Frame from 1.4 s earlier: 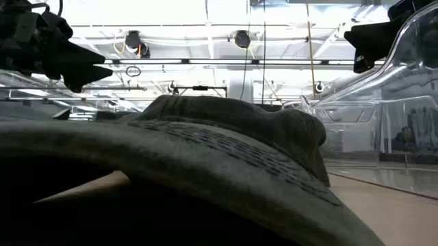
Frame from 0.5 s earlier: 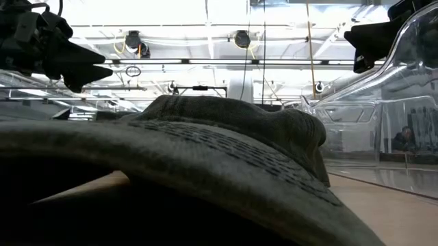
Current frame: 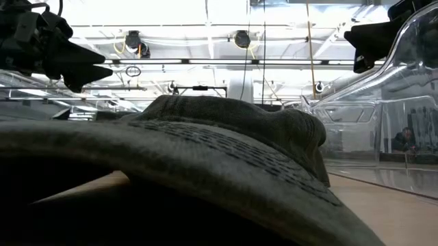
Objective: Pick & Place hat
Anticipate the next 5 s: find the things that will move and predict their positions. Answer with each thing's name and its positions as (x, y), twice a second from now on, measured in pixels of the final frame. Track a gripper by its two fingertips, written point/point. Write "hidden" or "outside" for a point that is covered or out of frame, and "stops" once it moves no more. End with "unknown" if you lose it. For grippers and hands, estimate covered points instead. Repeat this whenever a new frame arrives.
olive baseball cap: (127, 131) (127, 131) (127, 131) (127, 131) (127, 131) (127, 131) (127, 131) (127, 131) (127, 131) (127, 131) (133, 124)
robot's left gripper: (114, 74)/(106, 62) (117, 45)/(109, 28) (118, 42)/(109, 15) (88, 115)/(106, 95) (88, 146)/(110, 124) (116, 148)/(132, 126) (127, 145)/(143, 123) (153, 99)/(149, 79) (135, 125)/(124, 127) (141, 159)/(133, 162) (143, 145)/(142, 146)

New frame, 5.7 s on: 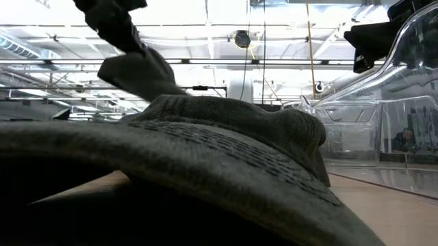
olive baseball cap: (142, 77) (143, 71) (144, 67) (147, 61) (157, 42) (165, 36) (166, 36) (166, 36) stops
robot's left gripper: (148, 62)/(148, 62) (147, 52)/(147, 52) (147, 52)/(147, 52) (150, 43)/(150, 43) (161, 19)/(160, 19) (163, 11)/(163, 11) (164, 11)/(163, 11) (165, 11)/(164, 11) (164, 11)/(164, 11) (166, 10)/(166, 10) (168, 8)/(167, 8)
robot's right gripper: (351, 50)/(346, 54) (351, 50)/(346, 54) (351, 50)/(346, 54) (351, 50)/(346, 54) (351, 50)/(346, 54) (348, 52)/(344, 54) (347, 43)/(343, 48) (338, 39)/(335, 44) (329, 38)/(328, 43) (251, 20)/(251, 36) (212, 43)/(213, 67)

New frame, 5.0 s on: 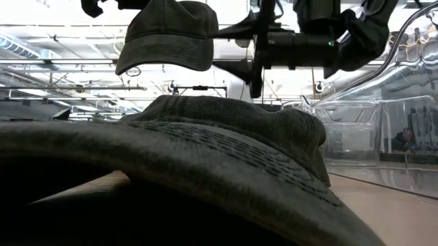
olive baseball cap: (169, 36) (162, 32) (171, 27) (214, 18) (262, 11) (296, 58) (295, 76) (298, 93) (309, 117) (316, 130) (319, 130)
robot's left gripper: (168, 8)/(167, 8) (168, 8)/(167, 9) (167, 5)/(164, 6) outside (143, 21)/(138, 21) (152, 55)/(148, 56) (154, 53)/(151, 53) stops
robot's right gripper: (210, 44)/(211, 68) (188, 36)/(189, 54) (192, 29)/(192, 29) (233, 5)/(233, 5) outside (323, 62)/(323, 62) (314, 91)/(314, 91) (313, 101)/(313, 101) (310, 95)/(314, 109) (313, 90)/(319, 105) (344, 95)/(355, 106)

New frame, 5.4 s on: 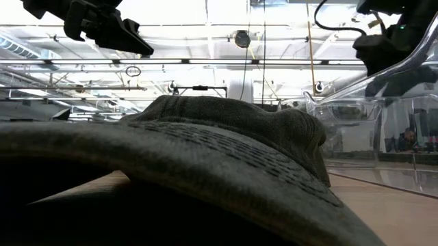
olive baseball cap: (322, 130) (319, 131) (318, 131) (318, 131) (314, 128) (309, 127) (309, 133) stops
robot's right gripper: (370, 102)/(383, 108) (323, 80)/(327, 85) (326, 103)/(324, 103) (324, 116)/(326, 117) (310, 108)/(310, 108) (316, 118)/(316, 118) (313, 131)/(313, 131) (311, 114)/(309, 112) (309, 108)/(309, 109) (315, 139)/(315, 139) (305, 118)/(305, 118)

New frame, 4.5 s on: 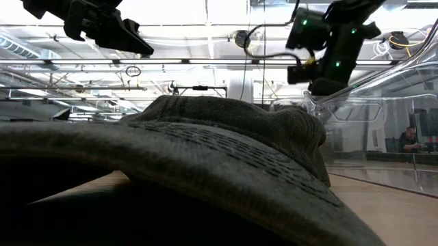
robot's left gripper: (154, 53)/(151, 52) (154, 53)/(151, 52) (154, 53)/(151, 52) (154, 53)/(151, 53) (154, 53)/(151, 52) (154, 53)/(151, 52) (156, 49)/(153, 49) (171, 24)/(169, 21) (185, 14)/(183, 9) (187, 38)/(184, 26) (183, 28)/(168, 2)
robot's right gripper: (315, 139)/(315, 139) (305, 118)/(305, 118) (283, 108)/(283, 108) (262, 65)/(262, 65) (270, 17)/(270, 17) outside (348, 9)/(348, 9) (348, 28)/(348, 28) (341, 43)/(341, 43) (341, 43)/(341, 43) (340, 46)/(340, 46)

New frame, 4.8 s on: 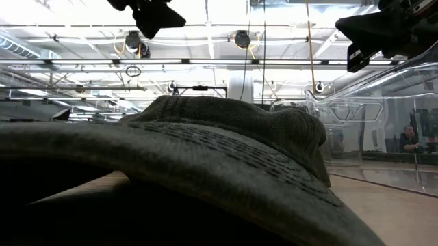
olive baseball cap: hidden hidden hidden hidden hidden hidden hidden (246, 26) (272, 1) (283, 4) (291, 5)
robot's left gripper: (185, 23)/outside (173, 46)/(156, 17) (152, 72)/(126, 49) (178, 121)/(160, 117) (177, 133)/(164, 132) (173, 146)/(161, 148) (159, 100)/(158, 101) outside outside outside outside
robot's right gripper: (341, 44)/(341, 44) (340, 46)/(340, 46) (340, 47)/(340, 47) (340, 48)/(340, 48) (340, 49)/(340, 49) (340, 49)/(340, 49) (338, 49)/(338, 49) (327, 59)/(327, 59) (328, 12)/(315, 35) (318, 3)/(307, 27) outside

